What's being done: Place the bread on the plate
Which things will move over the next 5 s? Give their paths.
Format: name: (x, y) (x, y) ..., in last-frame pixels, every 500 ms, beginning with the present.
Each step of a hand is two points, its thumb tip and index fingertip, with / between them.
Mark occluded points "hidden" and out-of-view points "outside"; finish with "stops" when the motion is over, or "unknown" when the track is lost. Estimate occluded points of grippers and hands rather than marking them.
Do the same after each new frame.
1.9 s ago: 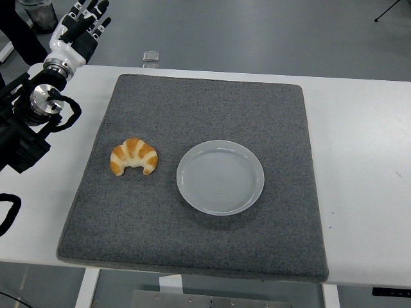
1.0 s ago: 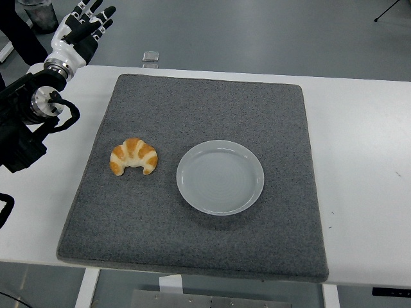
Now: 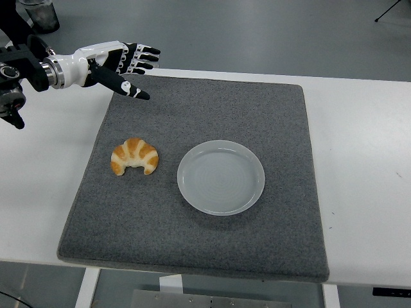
croissant: (134, 155) (134, 155) (134, 155) (134, 155) (134, 155) (134, 155) (133, 154) (134, 148) (135, 116) (148, 60) (187, 44)
black and white robot hand: (149, 98)/(160, 52) (132, 157)/(160, 116) (127, 162)/(159, 123) (128, 169)/(162, 132) (133, 175)/(167, 141) (134, 174)/(164, 146) (137, 168)/(159, 153) (141, 160)/(159, 150) (143, 129)/(162, 118) (157, 75)/(178, 62) (195, 60)/(220, 48)

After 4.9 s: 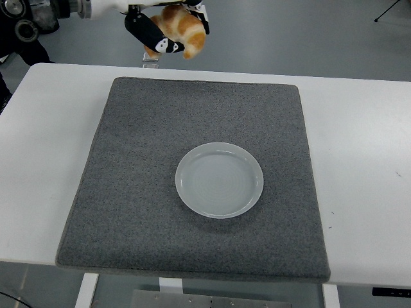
croissant: (175, 31) (229, 92) (225, 131) (223, 156) (217, 170) (212, 177) (209, 180) (209, 177) stops
black and white robot hand: (184, 47)/(208, 33) (235, 108)/(263, 100) (230, 144)/(255, 139) (226, 168)/(249, 165) (221, 182)/(243, 179) (216, 188)/(237, 186) (213, 191)/(233, 188) (213, 188)/(233, 185) (208, 191)/(242, 176) (214, 182)/(260, 154) (229, 131)/(263, 87)

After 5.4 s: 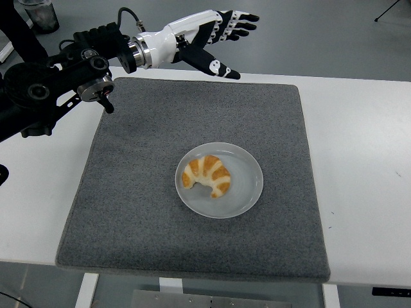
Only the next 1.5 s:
black and white robot hand: (240, 77)/(259, 19) (166, 4)/(152, 0) (119, 25)/(116, 5) (119, 47)/(117, 26)

